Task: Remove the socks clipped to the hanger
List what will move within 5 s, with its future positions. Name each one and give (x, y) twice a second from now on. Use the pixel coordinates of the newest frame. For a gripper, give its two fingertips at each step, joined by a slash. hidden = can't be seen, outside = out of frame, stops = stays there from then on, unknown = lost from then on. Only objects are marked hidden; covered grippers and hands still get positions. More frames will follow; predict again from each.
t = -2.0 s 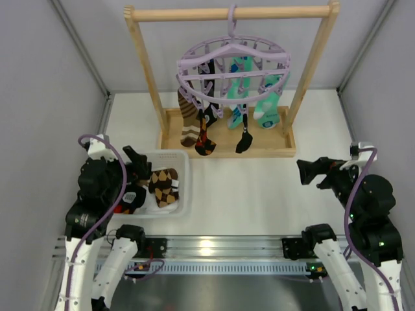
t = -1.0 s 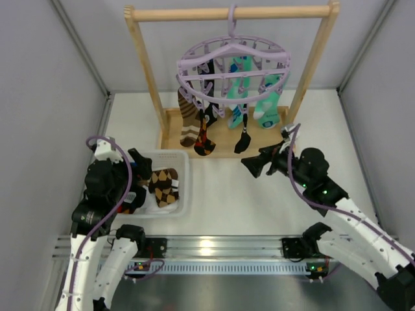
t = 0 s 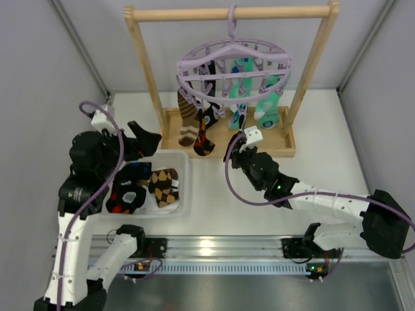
black sock with white stripes: (233, 141) (229, 150) (228, 153) (228, 152) (227, 152) (226, 152) (227, 153) (229, 157) (232, 168) (229, 175) (209, 174)
red and orange argyle sock: (203, 137) (204, 138) hidden hidden hidden (201, 134) (198, 128) stops
brown striped sock: (188, 115) (187, 113) (186, 110) stops
black sock with blue and white print: (209, 95) (209, 93) (208, 90) (208, 88) (209, 88) (210, 90) (208, 88) (209, 88) (208, 87) (209, 87) (210, 91)
robot's left gripper: (139, 139)/(160, 135) (204, 116)/(231, 123) (217, 104)/(245, 110) (222, 104)/(244, 108) (220, 105)/(244, 109) (215, 106)/(239, 110) (224, 105)/(233, 107) (224, 105)/(232, 106) (223, 104)/(232, 105) (226, 104)/(236, 106) (192, 114)/(221, 118)
robot's right gripper: (229, 144)/(229, 144) (220, 154)/(221, 154) (221, 155)/(222, 155) (220, 157)/(221, 157) (218, 160)/(219, 160) (218, 157)/(218, 157) (218, 158)/(218, 157) (225, 161)/(226, 161) (230, 170)/(230, 170) (229, 173)/(230, 173) (226, 175)/(227, 175)

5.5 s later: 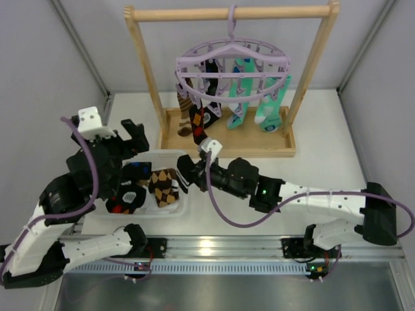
black sock with white stripes: (186, 172) (169, 186) (152, 200) (147, 203) stops
red and orange argyle sock: (198, 126) (201, 128) (203, 130) (202, 137) (199, 131) (198, 133) (201, 142) (202, 145) (202, 147) (203, 149) (213, 175)
robot's left gripper: (111, 131)/(141, 124) (100, 142)/(130, 135) (132, 146)/(160, 145) (163, 150)/(189, 150) (143, 152)/(168, 151) (151, 118)/(180, 116) (176, 106)/(205, 106) (180, 101)/(204, 103) (187, 97)/(202, 99) (197, 98)/(205, 99) (199, 98)/(203, 98)
robot's right gripper: (182, 171)/(183, 170) (153, 191)/(163, 175) (187, 183)/(202, 165) (214, 166)/(231, 152) (195, 142)/(199, 139) (196, 148)/(196, 148) (199, 154)/(199, 154) (201, 162)/(201, 161) (199, 166)/(199, 165) (199, 167)/(200, 166) (210, 176)/(210, 176)

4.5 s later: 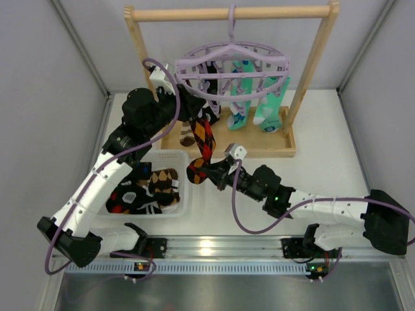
red and orange argyle sock: (202, 147) (213, 173) (209, 174) (173, 185) (156, 189) (159, 185) (162, 183) stops
brown striped sock: (187, 115) (188, 114) (189, 119) (189, 118) (187, 114) (185, 109) (188, 109) (186, 110) (188, 110) (192, 113) (207, 144)
robot's left gripper: (197, 98)/(205, 99) (199, 98)/(203, 98) (169, 106)/(193, 104) (106, 147)/(134, 137) (98, 160)/(126, 150) (154, 153)/(176, 154) (178, 138)/(198, 141) (171, 117)/(190, 121) (187, 114)/(189, 115) (193, 122)/(193, 122) (213, 154)/(213, 154)
robot's right gripper: (199, 167)/(200, 166) (210, 176)/(211, 176) (211, 172)/(211, 172) (160, 181)/(161, 180) (152, 192)/(163, 172) (203, 189)/(219, 168) (224, 192)/(239, 170) (222, 211)/(230, 184) (220, 219)/(225, 191) (222, 207)/(232, 181) (238, 187)/(252, 167)

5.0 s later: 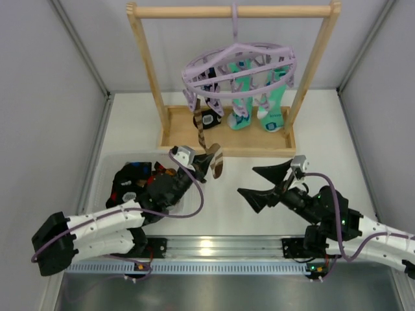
brown striped sock: (207, 144) (230, 155) (237, 154) (243, 154) (248, 161) (253, 177) (228, 173) (173, 160) hidden hidden (137, 184)
black sock with blue and white print: (207, 102) (203, 110) (195, 117) (197, 117) (196, 117) (196, 117) (200, 119) (206, 122) (199, 120) (198, 118) (196, 115)
teal patterned sock: (241, 95) (219, 89) (215, 89) (215, 89) (213, 89) (213, 89) (215, 93) (215, 97) (207, 92) (217, 92) (217, 91)
teal patterned sock: (272, 100) (251, 83) (246, 82) (246, 82) (245, 82) (245, 82) (242, 82) (238, 82) (235, 86) (243, 84) (244, 83)
purple round clip hanger: (239, 71) (244, 65) (242, 64) (244, 63) (243, 64) (243, 64) (246, 62) (247, 62) (243, 64) stops
robot's left gripper: (213, 154)/(213, 154) (232, 173)/(232, 173) (241, 172)/(241, 172) (251, 175)/(251, 175) (253, 177)/(253, 177) (255, 178)/(255, 178) (236, 170)/(236, 170) (167, 146)/(167, 146) (134, 164)/(134, 164) (126, 177)/(145, 162) (130, 167)/(151, 154)
robot's right gripper: (238, 187)/(252, 167) (249, 158)/(270, 148) (238, 133)/(262, 126) (226, 115)/(245, 109) (228, 114)/(245, 107) (233, 108)/(239, 106) (243, 107)/(249, 105) (262, 109)/(274, 107) (248, 115)/(276, 107) (257, 123)/(285, 115) (262, 128)/(289, 121)

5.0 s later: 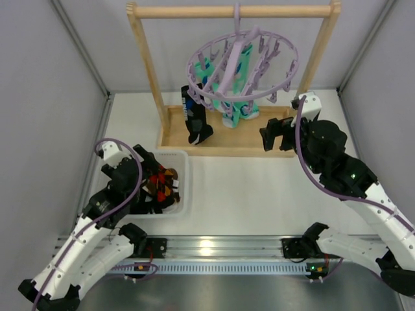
black sock with blue and white print: (196, 115) (197, 116) (198, 118) (202, 115) (234, 132) (253, 139) (262, 143) (263, 144) (258, 150) (221, 165) (156, 158)
teal patterned sock: (217, 91) (218, 91) (217, 93) (213, 93) (215, 100) (214, 120) (214, 129) stops
teal patterned sock: (244, 83) (244, 83) (244, 84) (243, 84) (240, 85) (210, 98) (196, 104) stops
purple round clip hanger: (243, 66) (244, 65) (244, 65) (240, 67) (254, 63) (244, 62) (241, 62) stops
robot's left gripper: (130, 167)/(151, 154) (160, 141)/(183, 139) (185, 126)/(200, 130) (208, 127)/(208, 127) (246, 151)/(246, 151) (264, 163)/(264, 163) (268, 162)/(268, 162) (268, 162)/(268, 162) (268, 163)/(268, 163) (236, 156)/(236, 156) (167, 133)/(167, 133)
robot's right gripper: (261, 128)/(289, 121) (262, 129)/(289, 121) (259, 142)/(284, 129) (258, 145)/(281, 131) (272, 138)/(297, 127) (274, 118)/(299, 110) (252, 119)/(270, 111) (245, 115)/(260, 107) (249, 107)/(255, 105) (253, 112)/(274, 104) (267, 121)/(297, 114)

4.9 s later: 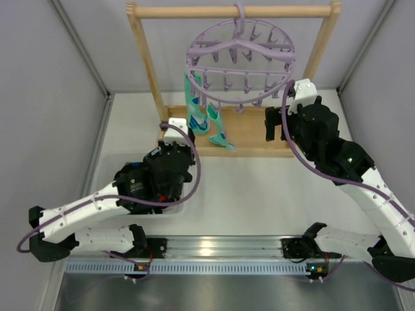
black sock with blue and white print: (159, 155) (143, 169) (133, 178) stops
teal patterned sock: (218, 129) (216, 129) (215, 130) (216, 129) (217, 130) (215, 128) (211, 129) (205, 134) (203, 141) (205, 145) (208, 146)
robot's left gripper: (184, 137)/(184, 137) (134, 155)/(134, 155) (145, 184)/(145, 184) (134, 173)/(148, 161) (125, 165)/(143, 152) (136, 158)/(156, 150) (133, 140)/(153, 131) (170, 102)/(196, 101) (196, 102)/(226, 108) (197, 105)/(222, 111) (197, 99)/(216, 103)
robot's right gripper: (266, 120)/(296, 113) (266, 124)/(295, 117) (260, 130)/(288, 123) (260, 130)/(288, 122) (234, 152)/(254, 139) (217, 145)/(233, 133) (212, 149)/(212, 148) (207, 151)/(207, 151) (206, 153)/(206, 152) (210, 155)/(211, 155) (212, 157)/(213, 156)

